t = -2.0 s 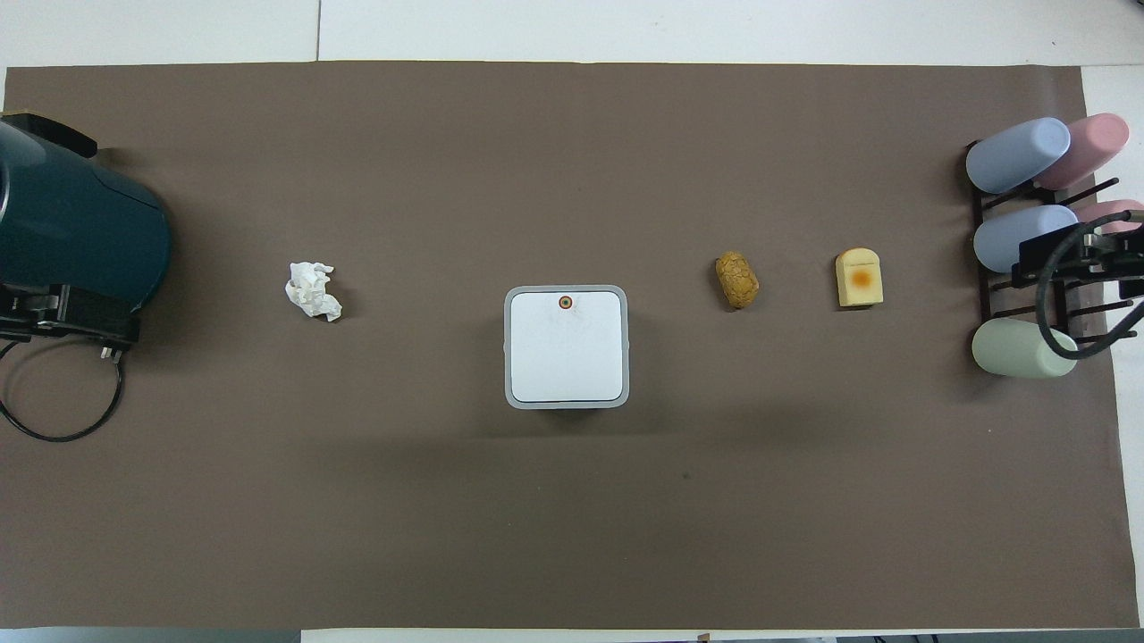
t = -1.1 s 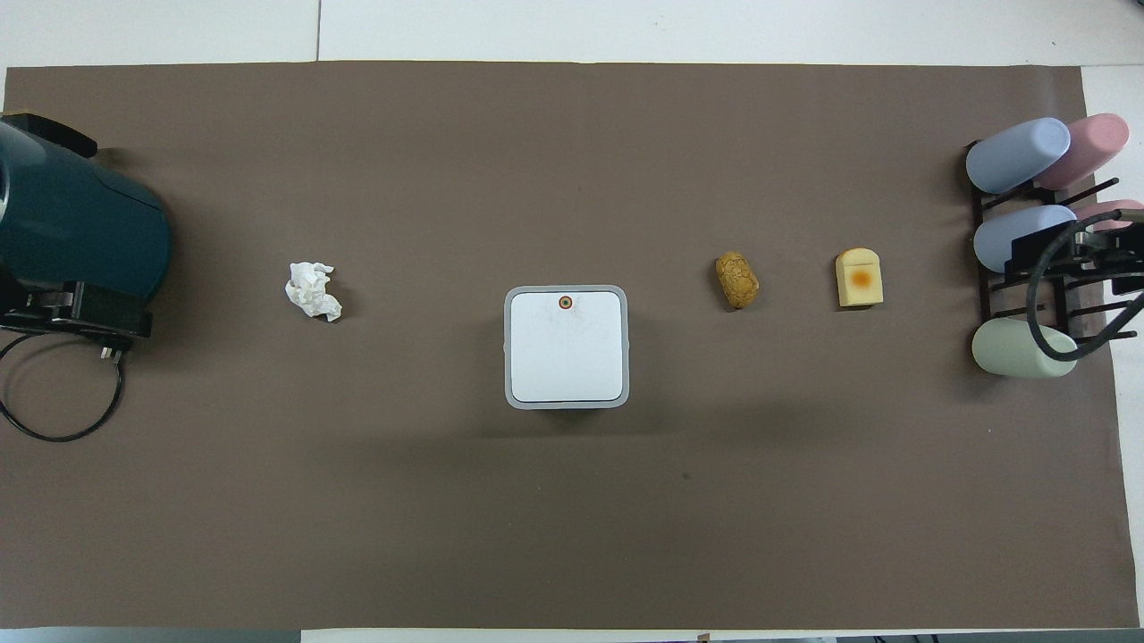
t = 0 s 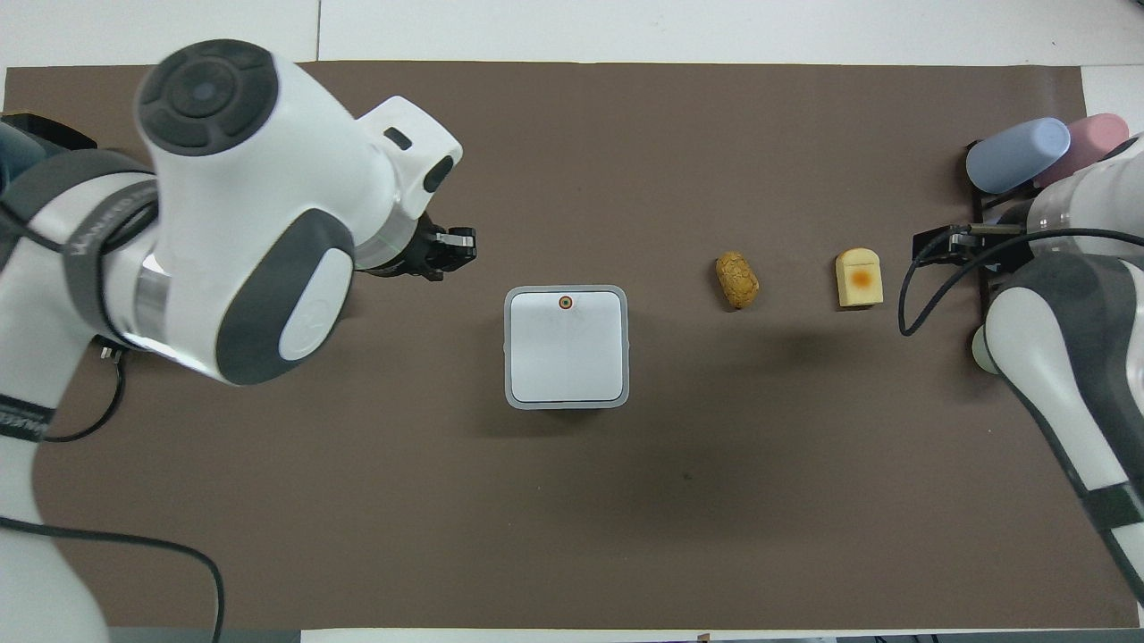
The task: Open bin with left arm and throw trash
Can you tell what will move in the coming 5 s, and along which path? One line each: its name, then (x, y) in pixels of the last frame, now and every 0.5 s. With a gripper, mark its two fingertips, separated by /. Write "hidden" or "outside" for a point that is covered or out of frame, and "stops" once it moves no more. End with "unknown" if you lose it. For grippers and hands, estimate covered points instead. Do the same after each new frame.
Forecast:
white bin lid: (567, 347) (567, 347) (567, 347) (567, 347) (567, 347) (567, 347) (567, 349) (567, 364) (565, 389) stops
pale yellow food piece: (860, 277) (860, 277) (860, 277) (860, 277) (860, 271) (867, 258) (869, 272) (784, 295) (691, 301) (574, 341) (560, 328)
robot's left gripper: (430, 268)/(429, 268) (530, 271)/(529, 271) (555, 301)/(554, 301) (565, 305)/(564, 306) (568, 308)/(567, 308) (568, 309)/(568, 309) (567, 309)/(566, 310) (517, 312)/(516, 312) (366, 303)/(365, 303) (295, 288)/(258, 287) (304, 296)/(234, 296)
robot's right gripper: (1000, 263)/(921, 257) (934, 267)/(865, 264) (889, 272)/(825, 275) (905, 274)/(843, 282) (867, 279)/(843, 283) (876, 268)/(867, 269) (872, 292)/(863, 293) (770, 313)/(761, 312) (647, 314)/(640, 310) (576, 353)/(568, 350) (593, 352)/(553, 334)

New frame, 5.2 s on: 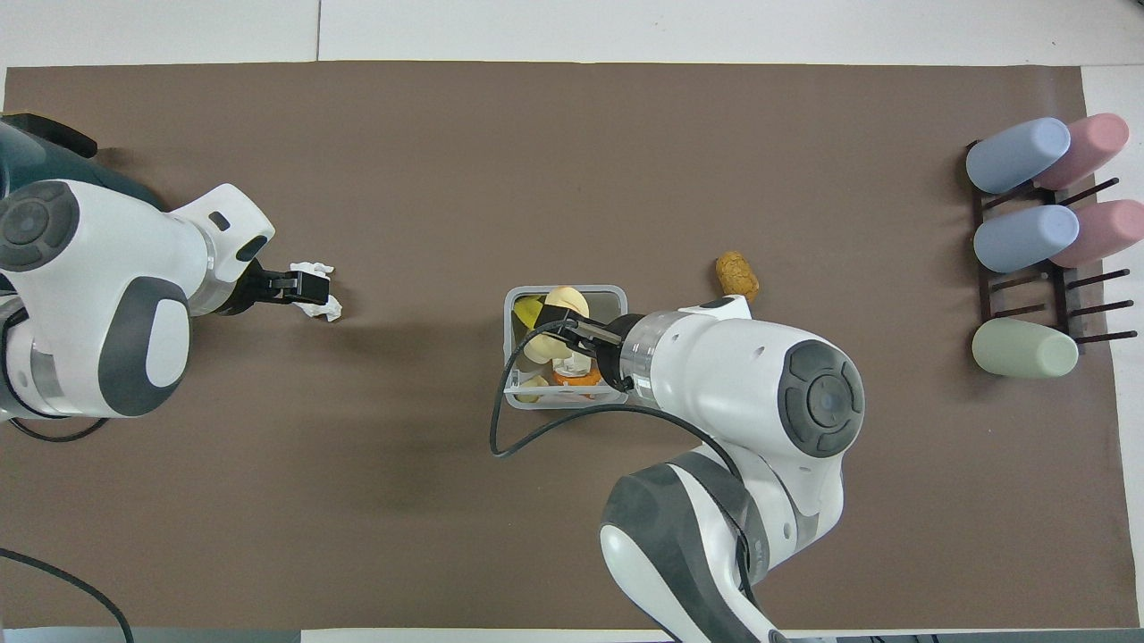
crumpled white paper: (313, 291) (313, 291) (316, 292) (318, 282) (438, 287) (535, 314) (558, 345) (557, 360) (549, 360) stops
pale yellow food piece: (556, 323) (550, 355) (553, 355) (554, 355) (554, 355) (554, 355) (554, 355) hidden hidden (558, 352) (558, 352)
brown breaded nugget: (737, 279) (737, 279) (737, 279) hidden (737, 279) (736, 281) (766, 294) (798, 315) (738, 321) (657, 324) (600, 333)
robot's left gripper: (318, 293)/(251, 293) (340, 287)/(279, 288) (326, 282)/(301, 282) (316, 253)/(312, 253) (437, 246)/(432, 247) (533, 309)/(529, 309) (546, 334)/(541, 334) (574, 341)/(523, 341) (569, 339)/(493, 339) (415, 266)/(332, 281) (210, 285)/(121, 289)
robot's right gripper: (604, 352)/(549, 326) (618, 359)/(552, 335) (730, 273)/(662, 270) (746, 261)/(688, 285) (767, 248)/(718, 281) (742, 266)/(721, 280) (774, 274)/(749, 287) (810, 295)/(780, 306) (767, 304)/(735, 306) (647, 305)/(617, 297) (595, 317)/(567, 307)

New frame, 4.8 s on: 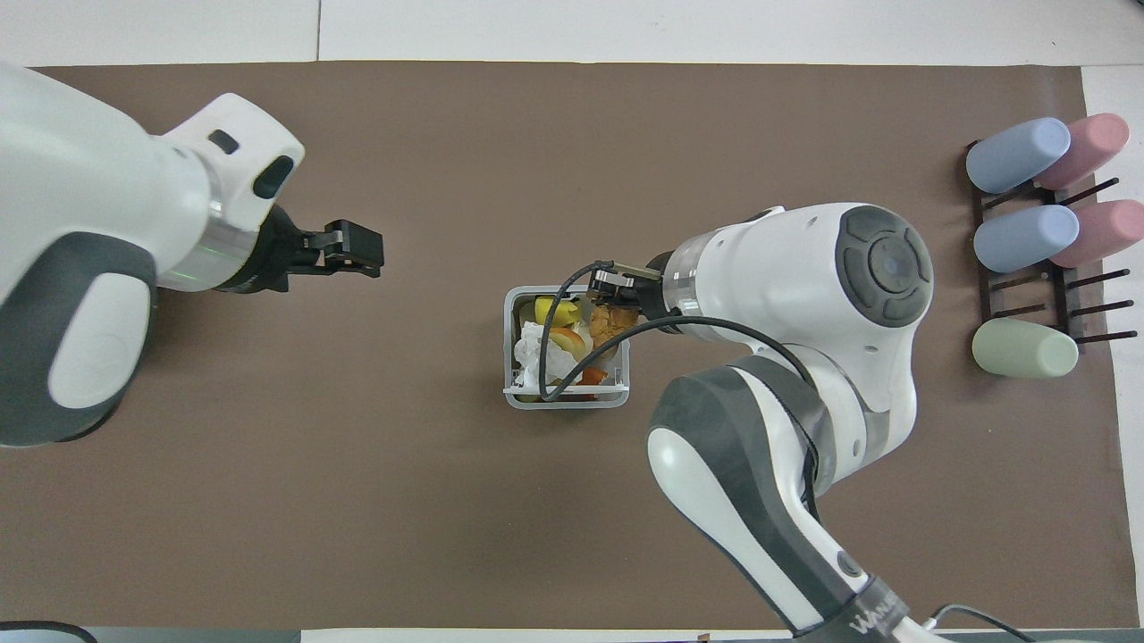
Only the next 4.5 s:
brown breaded nugget: (613, 329) (574, 340) (565, 340) stops
robot's left gripper: (261, 270)/(175, 278) (167, 312)/(68, 313) (141, 309)/(40, 313) (168, 299)/(70, 301) stops
robot's right gripper: (598, 312)/(570, 302) (587, 326)/(558, 317) (597, 336)/(539, 317) (634, 315)/(568, 294) (784, 242)/(719, 230) (883, 237)/(806, 231) (985, 245)/(896, 244) (1023, 265)/(932, 263) (1088, 299)/(986, 296) (1110, 298)/(1004, 295)

